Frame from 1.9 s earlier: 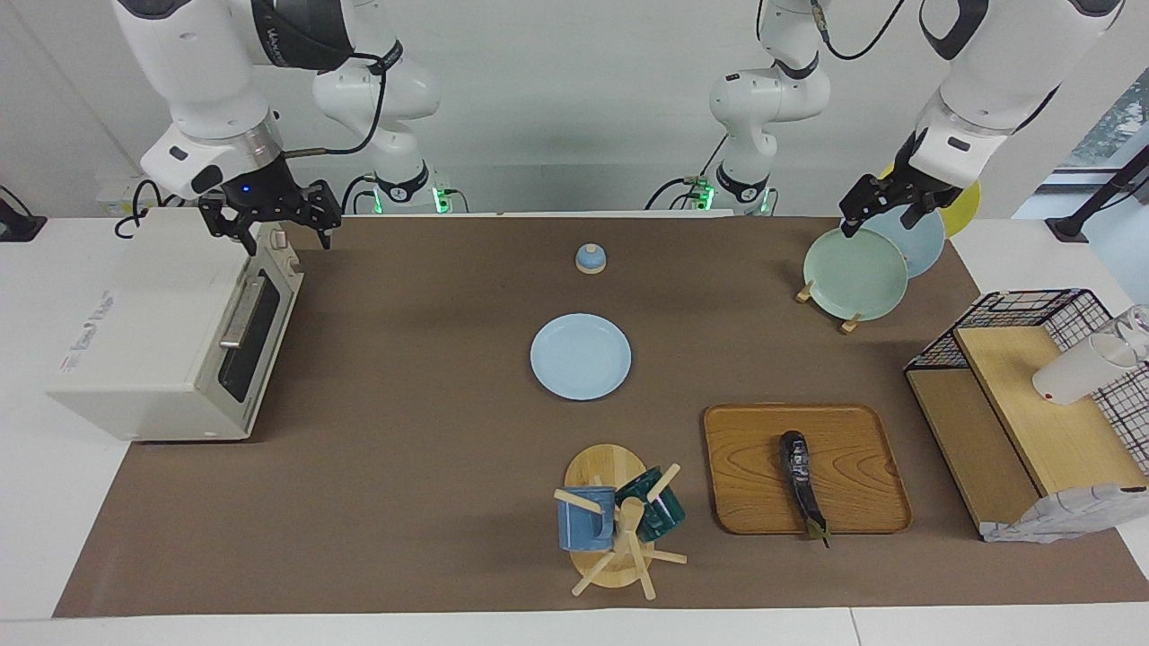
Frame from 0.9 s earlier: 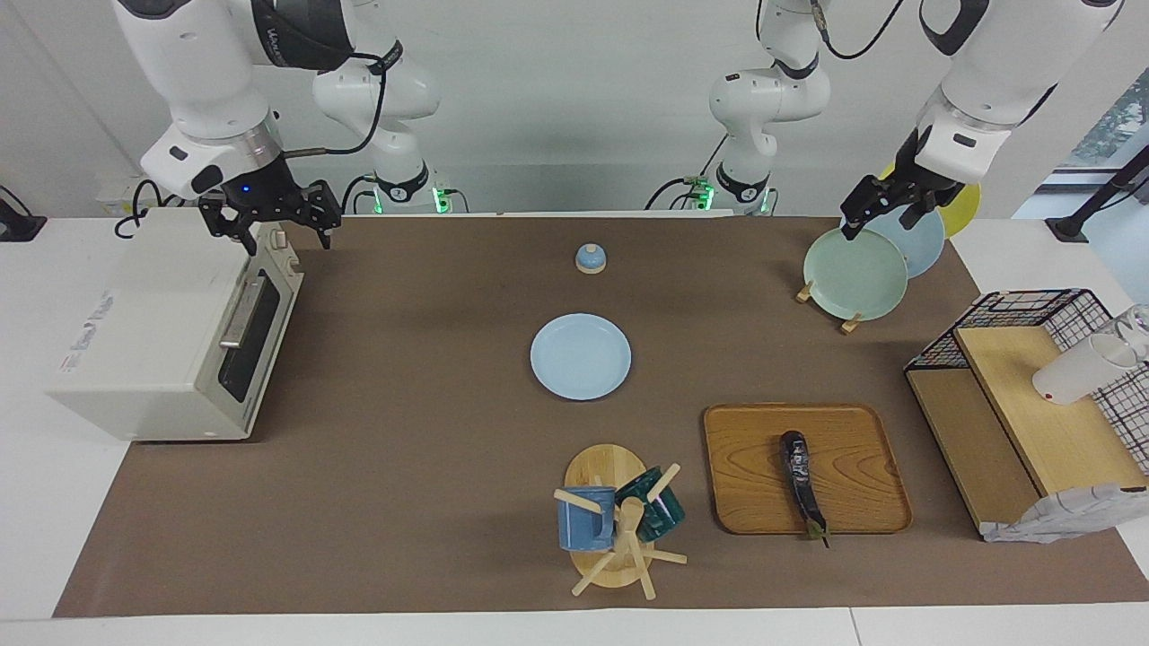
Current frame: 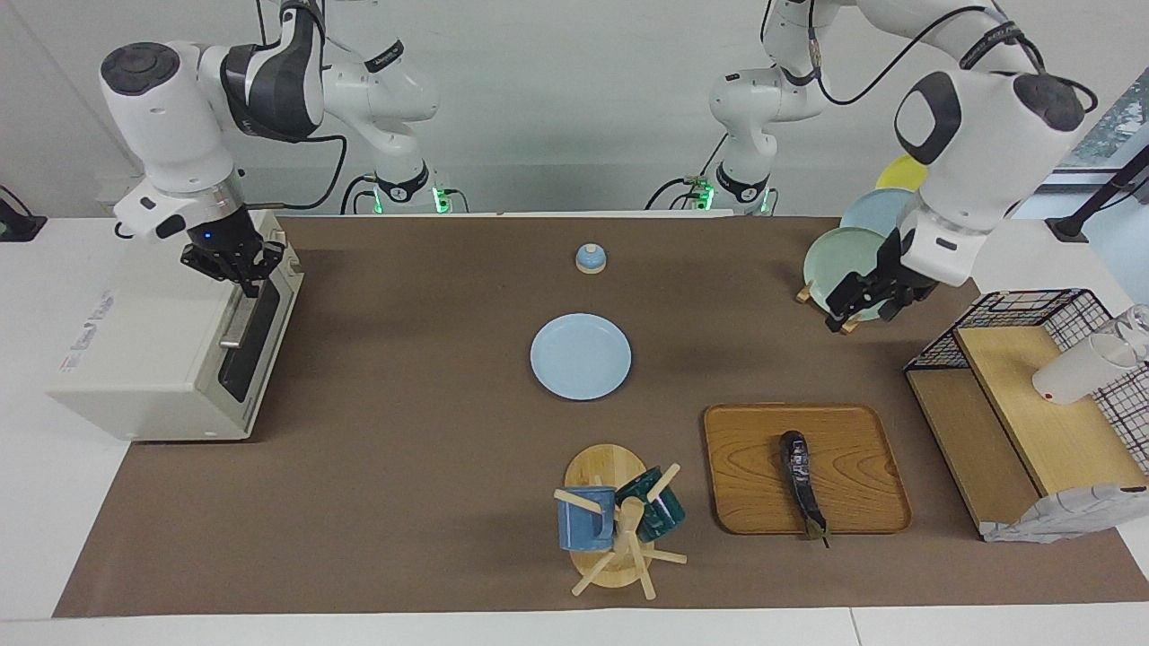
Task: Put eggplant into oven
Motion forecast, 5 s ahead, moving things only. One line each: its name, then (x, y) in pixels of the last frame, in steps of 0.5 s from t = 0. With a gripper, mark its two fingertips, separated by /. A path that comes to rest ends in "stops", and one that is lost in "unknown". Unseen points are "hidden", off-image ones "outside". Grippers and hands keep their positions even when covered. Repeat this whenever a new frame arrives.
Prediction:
dark purple eggplant: (801, 479) (801, 479) (801, 479) (801, 479) (803, 480) (793, 446) (691, 378) (609, 343) (587, 345) (588, 354) (588, 357)
oven door with glass window: (255, 341) (255, 341) (256, 341) (261, 342) (279, 348) (296, 355) (306, 360) stops
robot's left gripper: (828, 344)/(876, 334) (783, 426)/(832, 420) (772, 444)/(821, 442) (762, 440)/(811, 440) (781, 443)/(803, 444) (780, 415)/(802, 416) (671, 324)/(694, 326) (583, 311)/(603, 314) (574, 320)/(594, 323) (582, 320)/(628, 325) (710, 322)/(762, 325)
robot's right gripper: (247, 295)/(248, 295) (248, 304)/(249, 304) (251, 305)/(251, 305) (277, 314)/(278, 314) (323, 341)/(323, 341) (346, 362)/(346, 362) (359, 374)/(359, 374) (381, 377)/(381, 377) (432, 367)/(451, 366) (441, 362)/(465, 360) (545, 326)/(568, 325)

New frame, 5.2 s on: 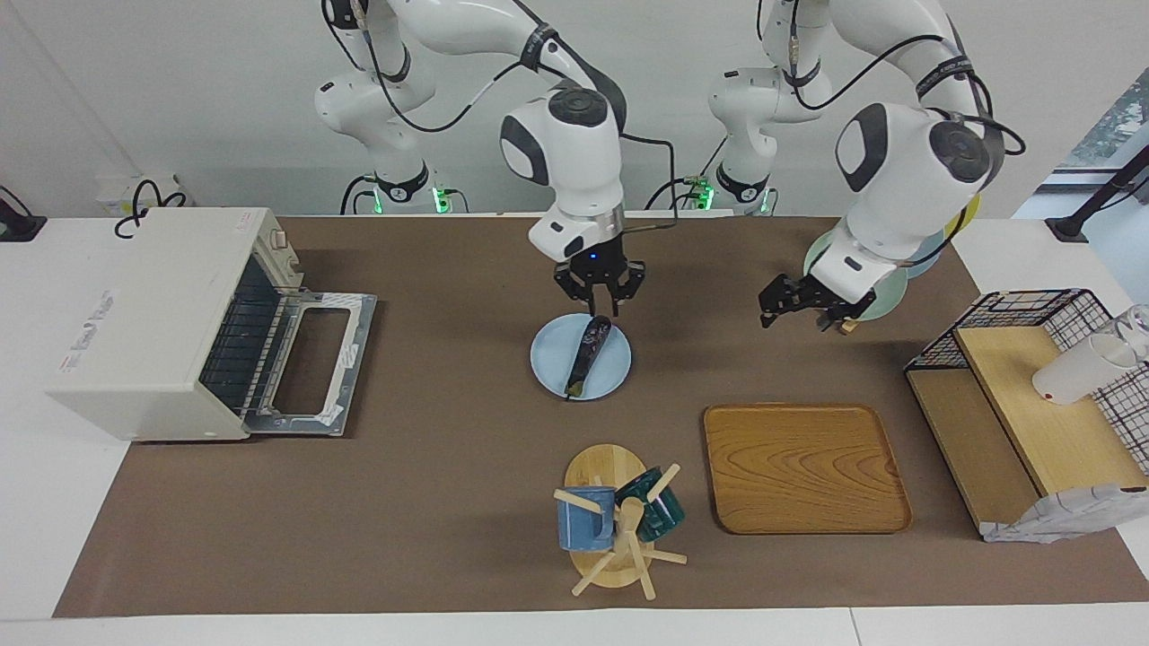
dark purple eggplant: (587, 357) (587, 357) (587, 356) (569, 346) (527, 343) (427, 340) (315, 324) (255, 325) (236, 327) (242, 331) (250, 335)
light blue plate: (580, 355) (580, 355) (580, 355) (564, 349) (521, 347) (418, 340) (307, 322) (253, 326) (239, 328) (244, 329) (250, 332)
robot's left gripper: (765, 324)/(817, 326) (829, 282)/(884, 281) (833, 246)/(891, 244) (825, 248)/(884, 246) (840, 256)/(899, 254) stops
robot's right gripper: (591, 315)/(613, 315) (633, 354)/(651, 355) (619, 355)/(636, 355) (622, 347)/(624, 347) (579, 344)/(580, 344) (456, 353)/(458, 353) (352, 317)/(354, 318) (305, 325)/(306, 325) (285, 324)/(286, 324) (293, 330)/(295, 330) (284, 332)/(305, 332)

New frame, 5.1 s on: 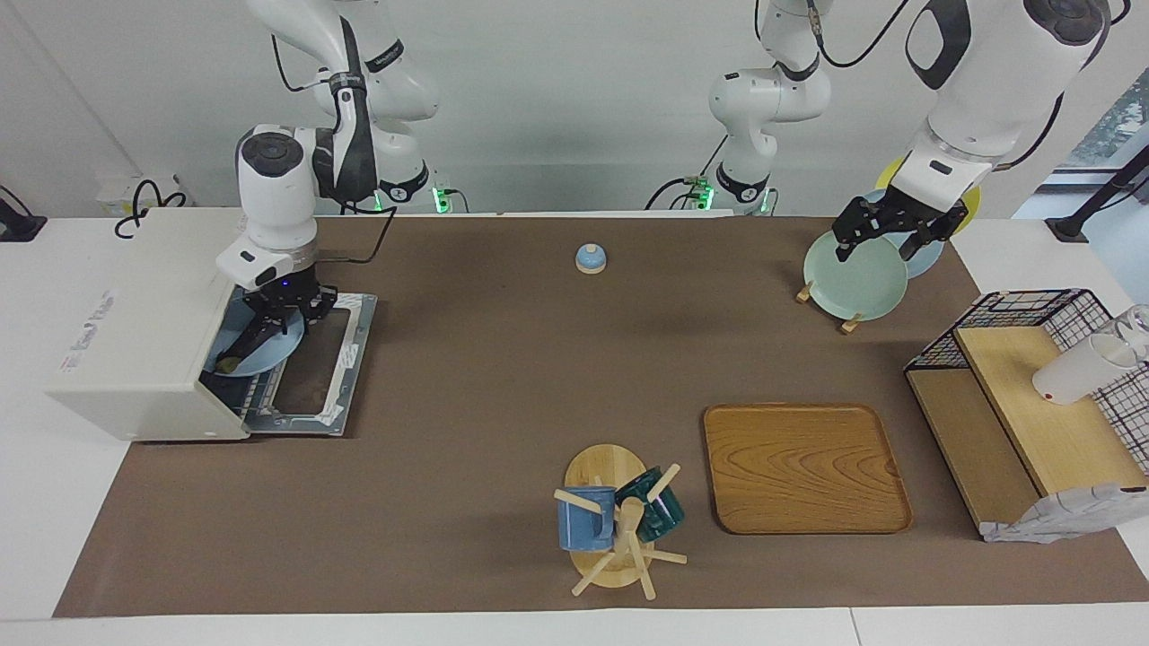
light blue plate: (251, 332) (258, 332) (259, 332) (259, 332) (259, 332) (254, 330) (231, 328) (214, 328) stops
oven door with glass window: (312, 362) (312, 362) (312, 362) (312, 362) (312, 362) (305, 359) (277, 348) (255, 341) stops
robot's right gripper: (293, 332)/(312, 332) (365, 351)/(365, 351) (372, 366)/(373, 366) (373, 368)/(374, 368) (365, 368)/(365, 368) (354, 357)/(355, 357) (283, 325)/(284, 325) (247, 314)/(247, 314) (282, 273)/(283, 273) (314, 256)/(339, 253) (269, 234)/(335, 228)

